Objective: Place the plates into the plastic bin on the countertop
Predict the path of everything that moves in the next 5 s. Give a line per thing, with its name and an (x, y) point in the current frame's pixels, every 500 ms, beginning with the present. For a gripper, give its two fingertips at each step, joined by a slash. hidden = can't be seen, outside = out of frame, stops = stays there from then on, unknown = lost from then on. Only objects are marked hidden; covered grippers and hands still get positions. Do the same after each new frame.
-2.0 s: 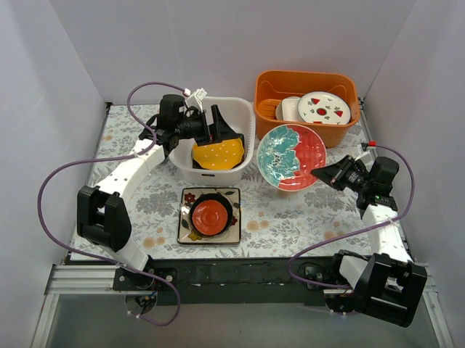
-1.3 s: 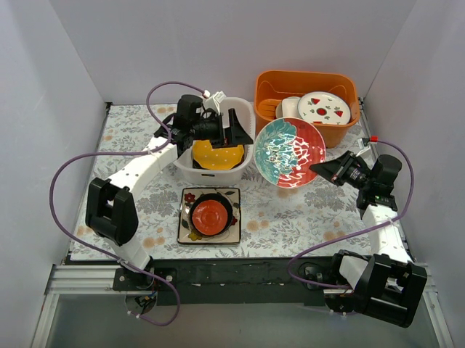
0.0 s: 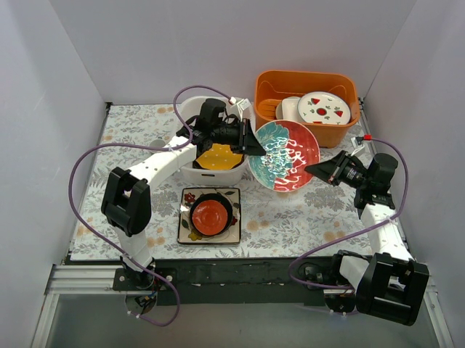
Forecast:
red and teal floral plate: (283, 156) (283, 157) (282, 158) (282, 158) (277, 155) (261, 142) (246, 133) (231, 127) (220, 122) (215, 120) (210, 124)
robot's left gripper: (264, 153)/(265, 153) (264, 153)/(265, 153) (262, 155)/(264, 154) (262, 155)/(264, 154) (259, 152)/(260, 152) (241, 143)/(242, 142) (227, 136)/(229, 135) (212, 132)/(213, 131) (200, 128)/(202, 127) (197, 127)/(198, 126) (193, 131)/(195, 129)

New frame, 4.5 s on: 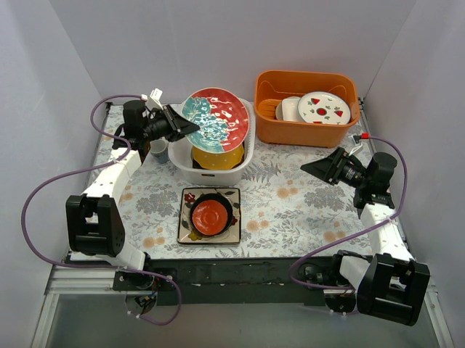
red and teal floral plate: (215, 120) (209, 124) (209, 136) (213, 140) (217, 144) (219, 146) stops
robot's left gripper: (197, 127)/(198, 126) (193, 131)/(195, 130) (194, 142)/(196, 141) (205, 144)/(207, 143) (198, 146)/(208, 141) (191, 149)/(210, 140) (185, 142)/(208, 135) (184, 135)/(208, 128) (182, 141)/(206, 134) (181, 155)/(205, 148) (185, 175)/(207, 167)
robot's right gripper: (302, 166)/(307, 169) (302, 166)/(307, 169) (302, 166)/(307, 169) (302, 166)/(307, 169) (302, 166)/(307, 169) (301, 166)/(307, 170) (301, 169)/(307, 173) (298, 170)/(304, 173) (283, 176)/(290, 178) (272, 190)/(279, 190) (259, 203)/(265, 203)

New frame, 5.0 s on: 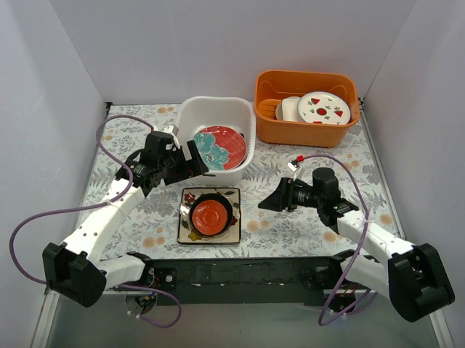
small orange saucer: (210, 217) (210, 217) (210, 217) (210, 217) (212, 216) (216, 216) (222, 215) (228, 215) (229, 214) (233, 207) (237, 203)
robot's left gripper: (186, 176)/(208, 169) (189, 194)/(208, 187) (193, 208)/(210, 201) (194, 215)/(210, 207) (191, 217)/(208, 210) (200, 220)/(217, 214) (208, 222)/(212, 220) (211, 219)/(212, 218) (212, 218)/(213, 218) (208, 214)/(220, 210) (206, 212)/(222, 207)
robot's right gripper: (258, 205)/(264, 204) (240, 211)/(247, 210) (236, 208)/(243, 206) (236, 208)/(243, 206) (236, 207)/(243, 205) (236, 207)/(243, 205) (236, 211)/(242, 210) (235, 212)/(240, 211) (238, 212)/(238, 212) (242, 205)/(242, 205) (248, 201)/(248, 201)

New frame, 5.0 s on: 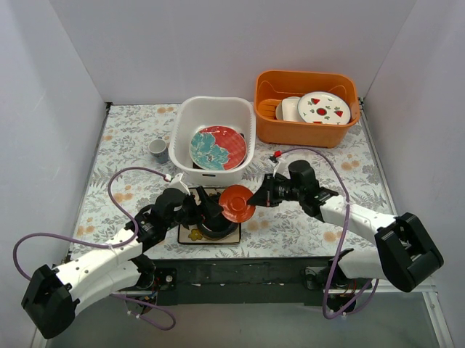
small orange saucer: (237, 203) (241, 192) (239, 173) (231, 159) (221, 144) (213, 135) (211, 137) (212, 142) (215, 146) (222, 147) (221, 147)
robot's left gripper: (206, 212)/(222, 207) (205, 212)/(223, 207) (204, 218)/(223, 214) (203, 220)/(223, 217) (205, 219)/(224, 216) (204, 218)/(222, 214) (202, 218)/(221, 214) (206, 211)/(225, 208) (200, 210)/(220, 204) (191, 214)/(211, 205) (193, 214)/(213, 205)
robot's right gripper: (248, 201)/(248, 201) (251, 191)/(251, 191) (251, 174)/(251, 174) (242, 158)/(242, 158) (230, 141)/(230, 141) (223, 132)/(223, 132) (221, 137)/(221, 137) (220, 138)/(223, 138) (218, 138)/(228, 137) (227, 139)/(238, 137) (241, 171)/(250, 169)

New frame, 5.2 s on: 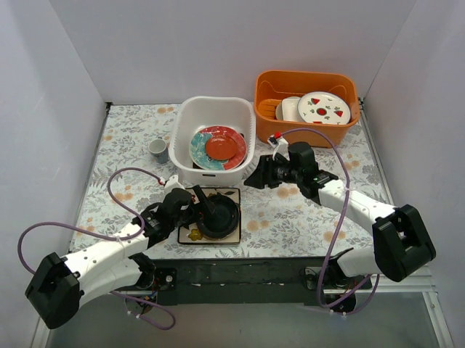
round black plate: (217, 217) (220, 215) (222, 215) (224, 216) (227, 216) (228, 216) (229, 216) (230, 215) (234, 211) (236, 206) (235, 191)
robot's left gripper: (194, 213)/(214, 205) (198, 216)/(216, 208) (200, 217)/(217, 210) (202, 217)/(220, 211) (207, 216)/(224, 210) (203, 213)/(221, 207) (199, 212)/(219, 205) (198, 210)/(217, 203) (194, 201)/(213, 195) (182, 203)/(200, 194) (183, 209)/(202, 199)
robot's right gripper: (244, 182)/(252, 180) (244, 200)/(250, 198) (243, 212)/(249, 211) (239, 214)/(244, 214) (240, 213)/(242, 213) (242, 214)/(242, 214) (242, 213)/(242, 213) (243, 212)/(243, 212) (250, 208)/(250, 208) (249, 201)/(249, 201) (250, 189)/(250, 189)

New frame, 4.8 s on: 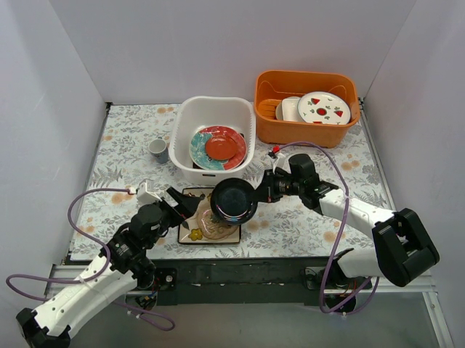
round black plate: (234, 202) (235, 179) (228, 153) (220, 140) (213, 135) (212, 140) (215, 141) (215, 144) (214, 145) (219, 148) (219, 148)
robot's left gripper: (181, 207)/(199, 197) (188, 207)/(208, 198) (199, 208)/(219, 201) (200, 210)/(219, 203) (199, 214)/(219, 207) (202, 212)/(222, 206) (206, 209)/(225, 204) (202, 210)/(221, 204) (201, 211)/(220, 204) (200, 211)/(219, 204) (194, 212)/(214, 204)
robot's right gripper: (249, 197)/(249, 197) (251, 177)/(251, 177) (243, 151)/(243, 151) (235, 138)/(235, 138) (227, 132)/(227, 132) (226, 138)/(226, 138) (229, 139)/(229, 139) (226, 139)/(229, 138) (220, 139)/(231, 136) (230, 136)/(243, 133) (231, 137)/(243, 135)

